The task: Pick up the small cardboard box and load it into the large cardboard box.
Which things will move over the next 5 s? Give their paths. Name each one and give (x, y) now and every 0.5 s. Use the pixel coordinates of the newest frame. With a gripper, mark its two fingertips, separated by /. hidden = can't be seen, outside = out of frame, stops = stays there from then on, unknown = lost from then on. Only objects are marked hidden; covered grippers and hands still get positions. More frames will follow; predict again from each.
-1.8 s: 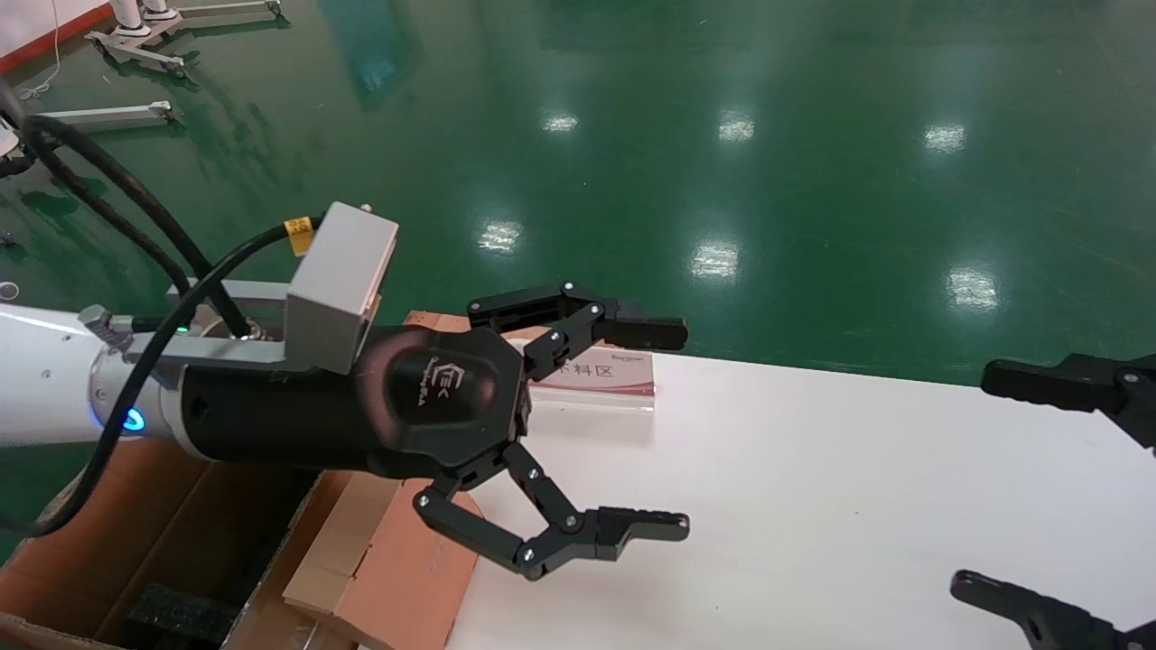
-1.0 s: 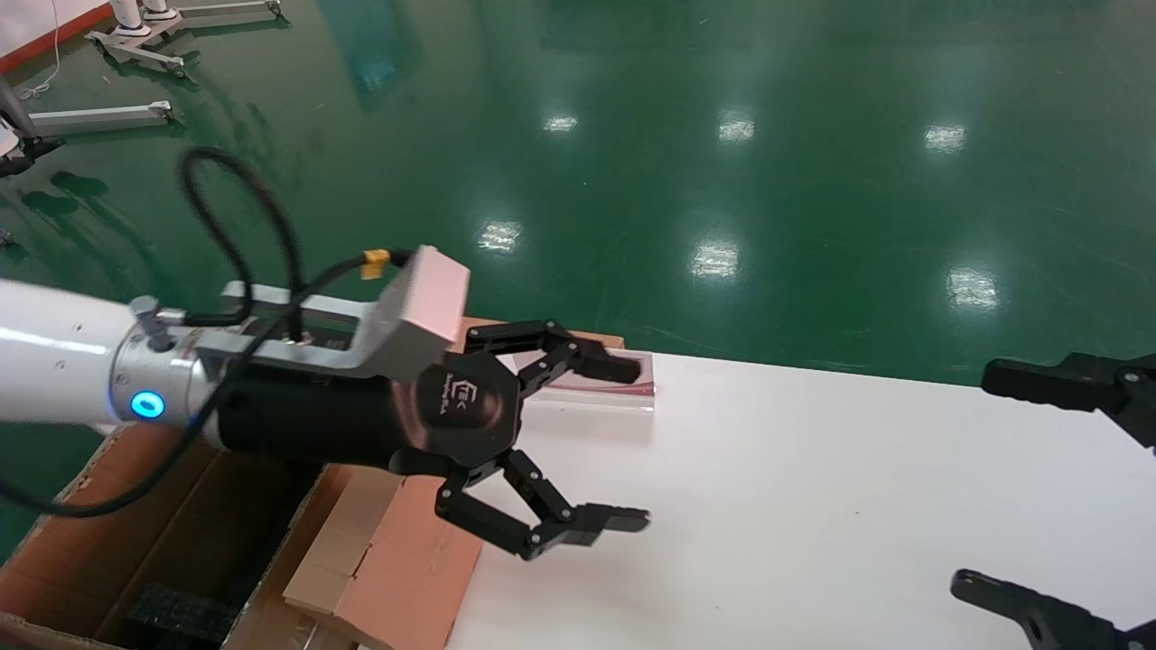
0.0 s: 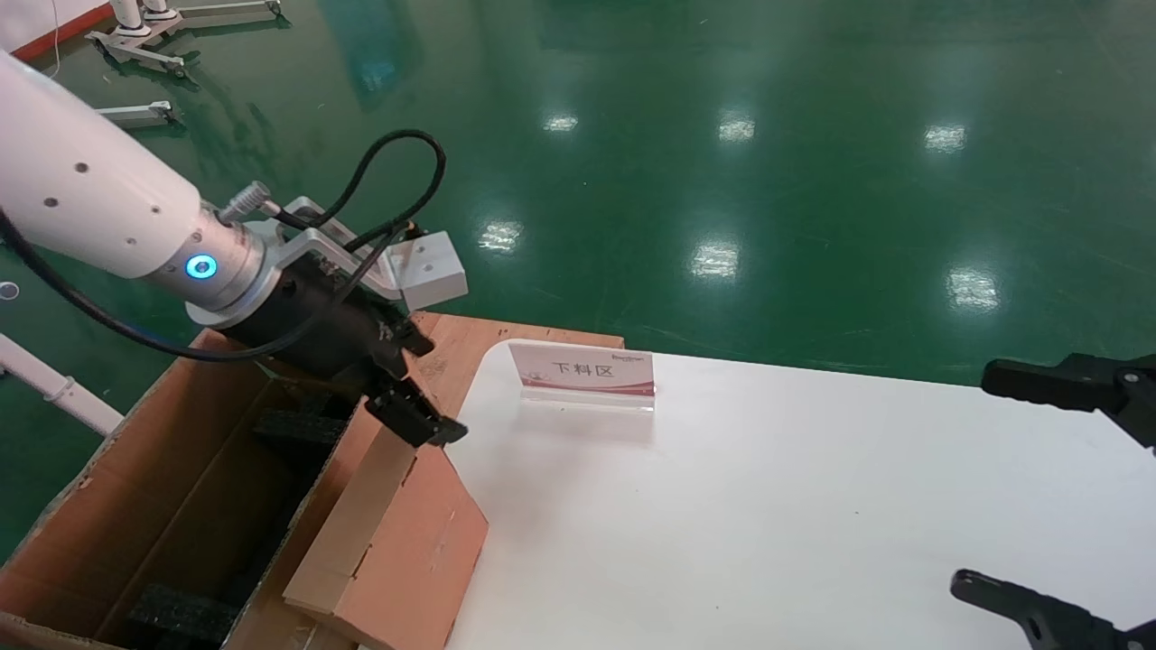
small cardboard box: (387, 540) (387, 540) (387, 540) (387, 540) (387, 540) (387, 540) (391, 533) (409, 477) (427, 357) (303, 209) (100, 324)
robot's left gripper: (469, 451)/(453, 378) (418, 498)/(390, 429) (408, 534)/(377, 466) (403, 570)/(372, 501) (400, 578)/(369, 510) (400, 572)/(372, 511) (397, 562)/(380, 524) (397, 544)/(390, 528) (433, 365)/(425, 356) (288, 211)/(281, 205) (94, 306)/(86, 300)
robot's right gripper: (1105, 614)/(1121, 415) (1105, 614)/(1121, 415) (1105, 614)/(1121, 415) (1105, 614)/(1121, 415) (1105, 613)/(1121, 414) (1095, 599)/(1111, 420) (1070, 555)/(1082, 441) (1064, 540)/(1074, 451) (1079, 574)/(1094, 431) (1101, 607)/(1117, 416) (1106, 613)/(1122, 414)

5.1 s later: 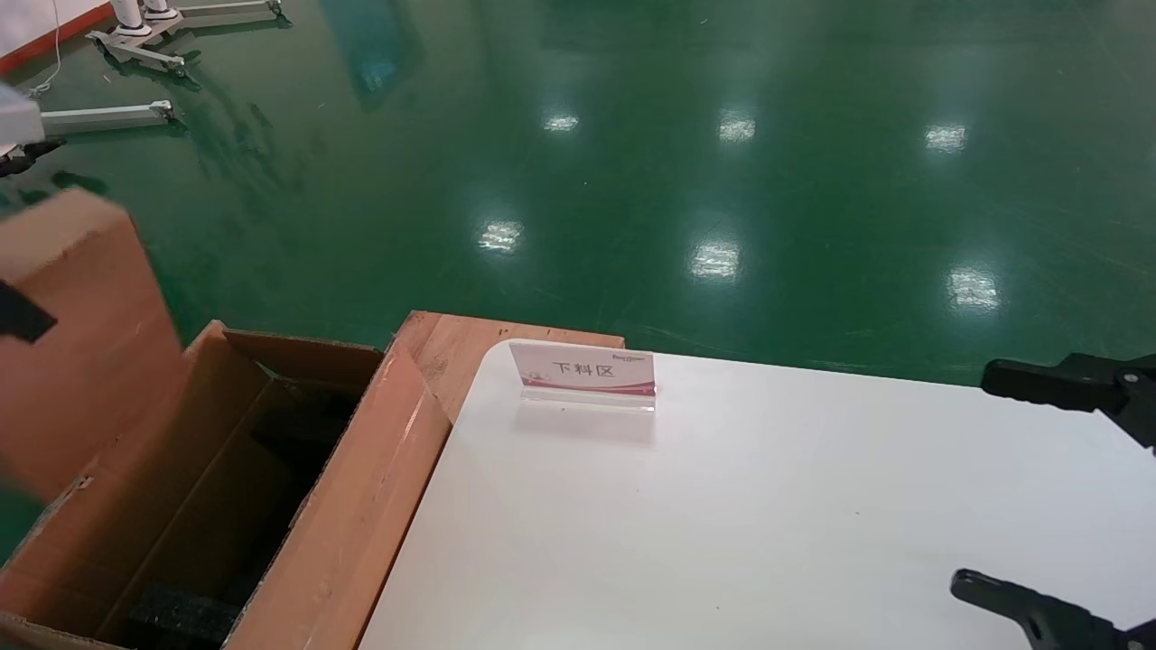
small cardboard box: (60, 347) (112, 423) (157, 446) (155, 484) (148, 480) (157, 457) (155, 475) (158, 496) (157, 503) (166, 510) (205, 523)
robot's left gripper: (81, 333)/(73, 327) (124, 422)/(117, 418) (182, 459)/(176, 456) (184, 486)/(178, 484) (169, 477)/(162, 474) (173, 456)/(167, 453) (165, 475)/(159, 472) (157, 499)/(150, 497) (160, 504)/(152, 501) (165, 506)/(141, 496) (201, 478)/(155, 456)

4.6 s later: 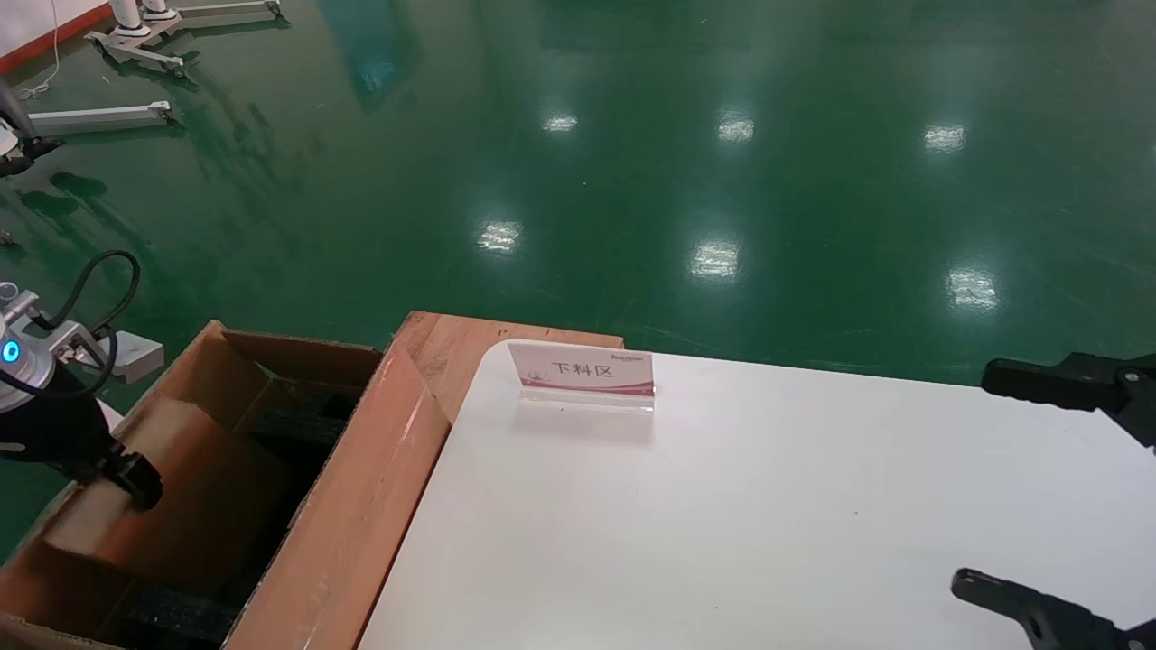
small cardboard box: (168, 511) (214, 527) (260, 542) (269, 545) stops
robot's left gripper: (167, 507)/(138, 495) (219, 458)/(171, 434) (324, 357)/(277, 318) (399, 350)/(360, 296) (519, 395)/(496, 322) (633, 463)/(625, 364) (703, 528)/(707, 385) (688, 550)/(697, 375) stops

